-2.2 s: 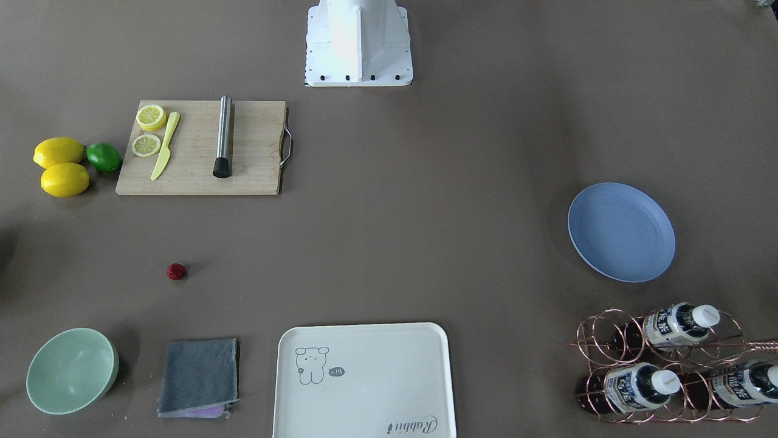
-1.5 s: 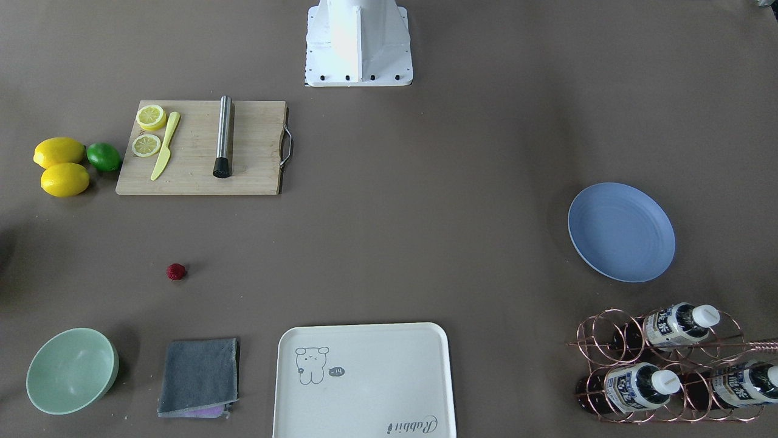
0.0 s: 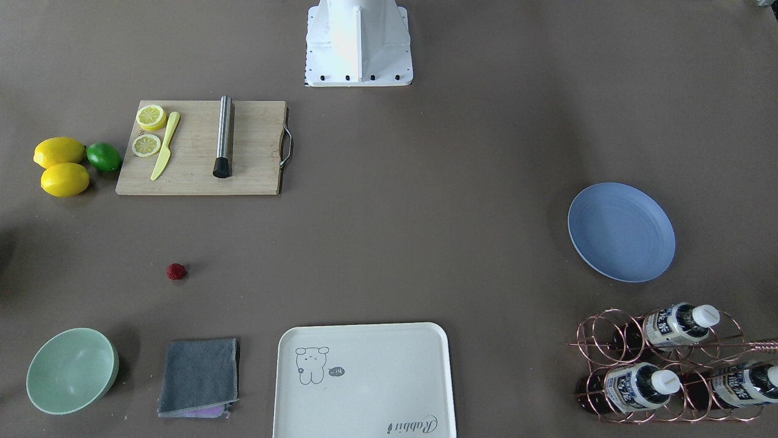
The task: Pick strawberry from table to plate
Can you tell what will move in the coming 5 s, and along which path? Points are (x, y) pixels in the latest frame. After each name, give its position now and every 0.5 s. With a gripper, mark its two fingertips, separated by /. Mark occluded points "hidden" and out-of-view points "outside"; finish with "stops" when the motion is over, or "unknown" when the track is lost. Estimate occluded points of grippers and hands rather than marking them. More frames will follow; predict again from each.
blue plate: (621, 232) (621, 232) (621, 232) (621, 232) (621, 232) (621, 232) (621, 232) (621, 232) (619, 232) (601, 227) (551, 219)
robot's left gripper: outside outside outside/(745, 235) (722, 242)/(685, 236) (695, 237)/(673, 233) (688, 236)/(668, 232) (680, 234)/(665, 232) (677, 234)/(663, 231) (667, 232)/(664, 232) (649, 228)/(649, 228) (603, 218)/(603, 217)

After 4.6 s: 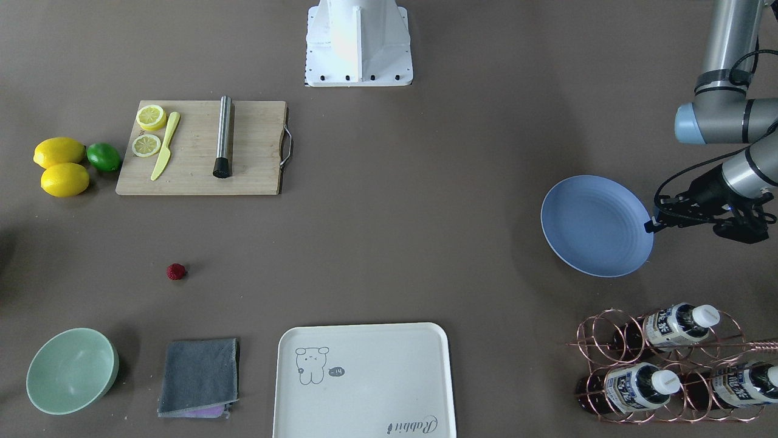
blue plate: (597, 226) (539, 217) (472, 212) (401, 208) (347, 207) (356, 221) (359, 227) stops
robot's left gripper: (644, 226)/(643, 226) (580, 215)/(579, 215) (463, 210)/(462, 210) (402, 200)/(401, 200) (400, 204)/(399, 203) (412, 217)/(411, 217) (421, 221)/(404, 219) (470, 214)/(428, 206) (522, 211)/(480, 201) (537, 209)/(495, 199) (536, 209)/(495, 199)
robot's right gripper: outside outside outside outside outside outside outside outside (155, 229)/(110, 227) (208, 249)/(165, 250) (201, 272)/(156, 274)

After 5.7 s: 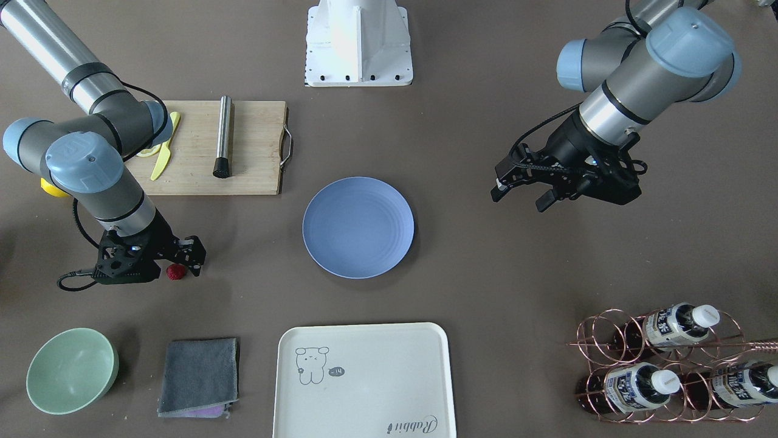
red strawberry: (176, 271) (188, 262) (224, 242) (288, 215) (321, 210) (354, 205) (362, 224) (363, 230) stops
robot's left gripper: (535, 208)/(493, 199) (535, 208)/(493, 199) (534, 208)/(493, 199) (537, 208)/(496, 200) (664, 220)/(618, 213) outside outside outside outside outside outside
robot's right gripper: (199, 272)/(161, 274) (191, 273)/(175, 274) (238, 241)/(222, 242) (338, 202)/(322, 203) (365, 201)/(350, 202) (367, 206)/(352, 206) (372, 227)/(357, 228) (371, 234)/(354, 235) (382, 230)/(341, 233) (348, 247)/(300, 249) (181, 264)/(123, 271)

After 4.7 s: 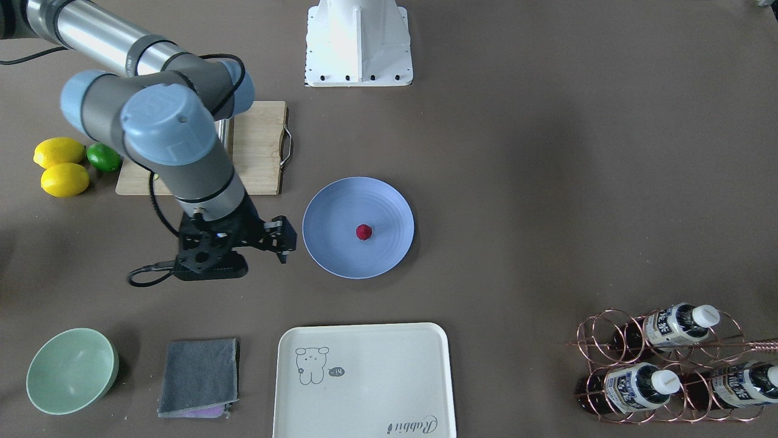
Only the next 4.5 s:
robot's right gripper: (285, 259)/(233, 262) (73, 258)/(11, 268) outside outside outside stops

